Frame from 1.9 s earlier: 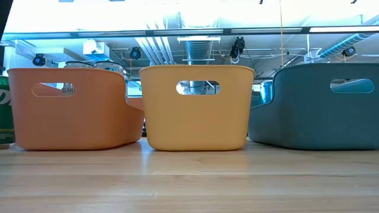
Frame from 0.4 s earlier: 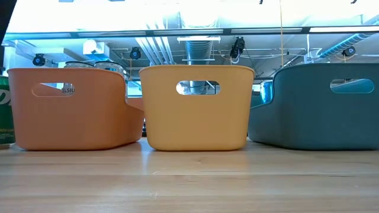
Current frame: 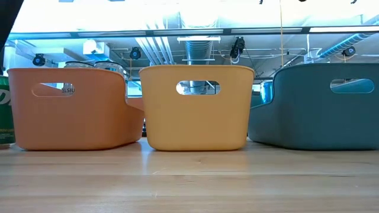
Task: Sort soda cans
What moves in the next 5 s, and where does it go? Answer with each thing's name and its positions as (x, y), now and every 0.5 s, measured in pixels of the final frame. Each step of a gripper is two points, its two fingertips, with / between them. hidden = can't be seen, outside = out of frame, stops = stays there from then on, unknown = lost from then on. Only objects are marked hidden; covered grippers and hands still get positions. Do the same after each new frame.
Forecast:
blue and silver can: hidden hidden (306, 3) (287, 38) (274, 73) (271, 89) (269, 94) (269, 97) (269, 101) (269, 105) (269, 105)
left gripper: outside outside (278, 0)/(305, 0) (266, 39)/(291, 31) (260, 75)/(281, 67) (260, 89)/(279, 83) (258, 93)/(277, 88) (257, 91)/(276, 86) (254, 87)/(271, 84) (239, 79)/(254, 76) (178, 51)/(185, 49)
right gripper: (301, 1)/(304, 1) (301, 5)/(304, 5) outside (314, 21)/(318, 22) (311, 25)/(315, 25) (306, 25)/(310, 27) (304, 24)/(308, 25) (303, 24)/(307, 26) stops

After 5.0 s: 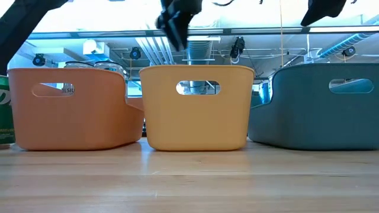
blue and silver can: hidden hidden hidden hidden hidden hidden (186, 42) (241, 23) (267, 21) (276, 12) (275, 12)
left gripper: (178, 51)/(185, 49) (118, 72)/(135, 73) (113, 98)/(134, 98) (116, 103)/(136, 103) (118, 101)/(132, 101) (136, 73)/(149, 70) (172, 37)/(188, 29) (226, 23)/(243, 7) (251, 23)/(269, 6) (258, 14)/(277, 2) (258, 15)/(277, 2)
right gripper: (301, 24)/(305, 26) (291, 24)/(295, 26) (290, 32)/(294, 34) (285, 11)/(291, 36) (283, 3)/(290, 36) outside outside outside outside outside outside

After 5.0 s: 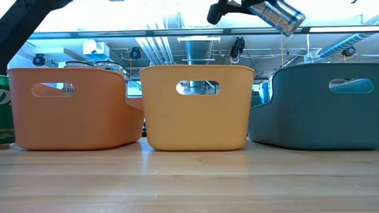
blue and silver can: (275, 12) (298, 3) (318, 7) (321, 25) (312, 50) (312, 69) (310, 77) (305, 84) (294, 95) (288, 102) (287, 103)
left gripper: (258, 15)/(277, 2) outside (293, 10)/(317, 0) (292, 8)/(314, 0) (285, 2)/(308, 0) (272, 47)/(297, 30) (275, 57)/(301, 40) (284, 61)/(311, 46) (285, 66)/(311, 50) (285, 61)/(311, 46) (260, 52)/(280, 40)
right gripper: outside outside outside outside (281, 36)/(289, 21) (281, 54)/(290, 42) (277, 63)/(288, 55) (276, 67)/(286, 59) (275, 68)/(285, 60) (276, 68)/(285, 61) (279, 53)/(283, 52)

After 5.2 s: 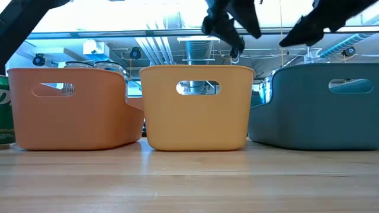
left gripper: (243, 50)/(259, 38) (248, 76)/(265, 75) (253, 101)/(269, 102) (258, 102)/(273, 104) (259, 98)/(272, 101) (244, 72)/(253, 73) (224, 43)/(230, 44) (208, 24)/(213, 25) outside (137, 3)/(143, 3) outside
right gripper: (280, 44)/(282, 46) (307, 40)/(311, 43) (316, 41)/(320, 43) (325, 63)/(331, 65) (331, 82)/(338, 85) (319, 92)/(330, 95) (316, 96)/(330, 99) (306, 68)/(320, 73) (281, 44)/(293, 48) (269, 80)/(285, 81) (264, 104)/(285, 104)

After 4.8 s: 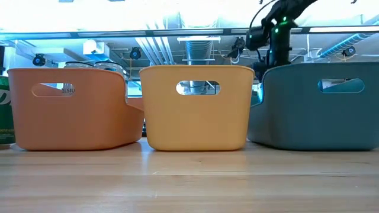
green soda can: hidden hidden hidden hidden (218, 57) (203, 76) (206, 106) (206, 109) stops
right gripper: (263, 101)/(284, 101) (265, 107)/(284, 107) (266, 108)/(280, 108) (255, 90)/(270, 91) (213, 51)/(234, 58) (195, 68)/(218, 70) (198, 102)/(217, 98) (197, 103)/(219, 99) (195, 89)/(218, 89) (196, 50)/(213, 48) (197, 11)/(207, 8)

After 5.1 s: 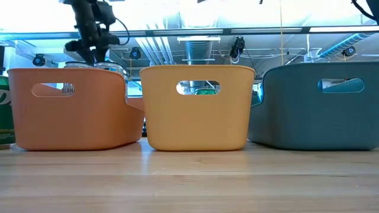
left gripper: (93, 67)/(101, 66) (92, 78)/(106, 78) (90, 89)/(113, 89) (91, 93)/(116, 93) (100, 106)/(119, 106) (108, 118)/(124, 118) (108, 118)/(124, 118) (98, 104)/(117, 104) (96, 110)/(115, 110) (107, 114)/(124, 114) (106, 114)/(124, 114)
right gripper: (197, 3)/(206, 0) outside outside outside (204, 2)/(210, 1) (216, 5)/(220, 6) outside outside outside outside outside

